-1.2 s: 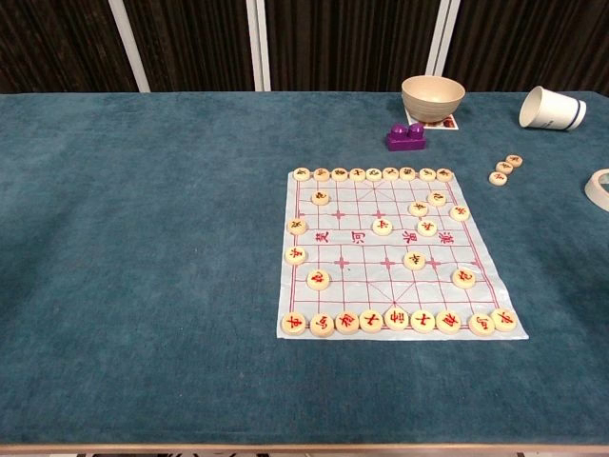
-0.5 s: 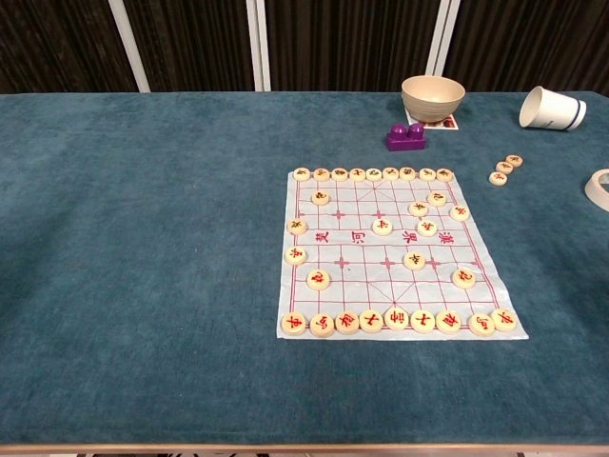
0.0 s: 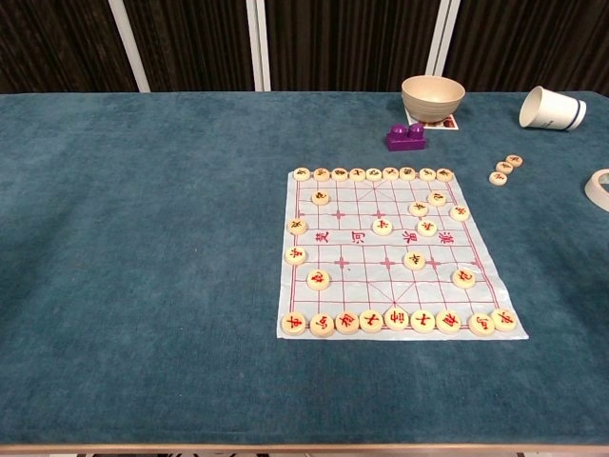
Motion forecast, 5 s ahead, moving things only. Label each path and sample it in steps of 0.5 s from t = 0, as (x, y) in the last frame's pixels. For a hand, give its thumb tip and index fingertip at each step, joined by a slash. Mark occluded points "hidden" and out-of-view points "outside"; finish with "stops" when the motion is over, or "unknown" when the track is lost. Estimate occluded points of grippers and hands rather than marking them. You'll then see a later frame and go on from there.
right robot hand: outside outside (586, 158)/(545, 78) (519, 183)/(489, 122) (458, 208)/(440, 164) (435, 221)/(424, 186) (430, 233)/(421, 206) (430, 237)/(423, 212) (432, 238)/(427, 217) stops

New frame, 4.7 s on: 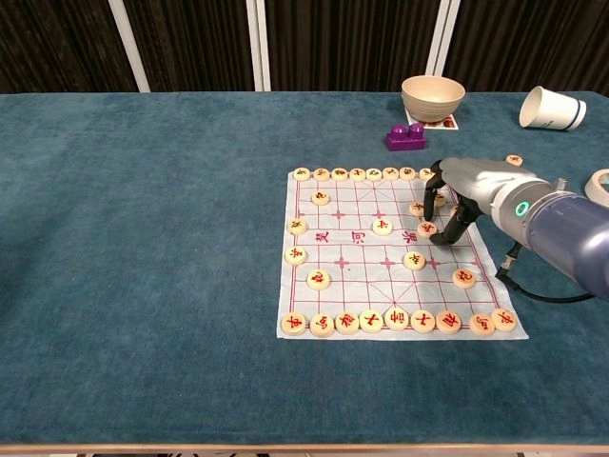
round wooden xiangqi piece with red character: (427, 229) (425, 230) (423, 221) (424, 198) (422, 192) (421, 195) (422, 199) (422, 202) (418, 203) stops
right robot hand: (431, 238)/(427, 220) (429, 239)/(426, 221) (427, 231)/(425, 213) (428, 207)/(427, 189) (425, 200)/(425, 183) (424, 203)/(424, 187) (425, 208)/(426, 191) (425, 210)/(425, 193) (421, 211)/(421, 195) (419, 211)/(416, 189) (422, 187)/(412, 146)

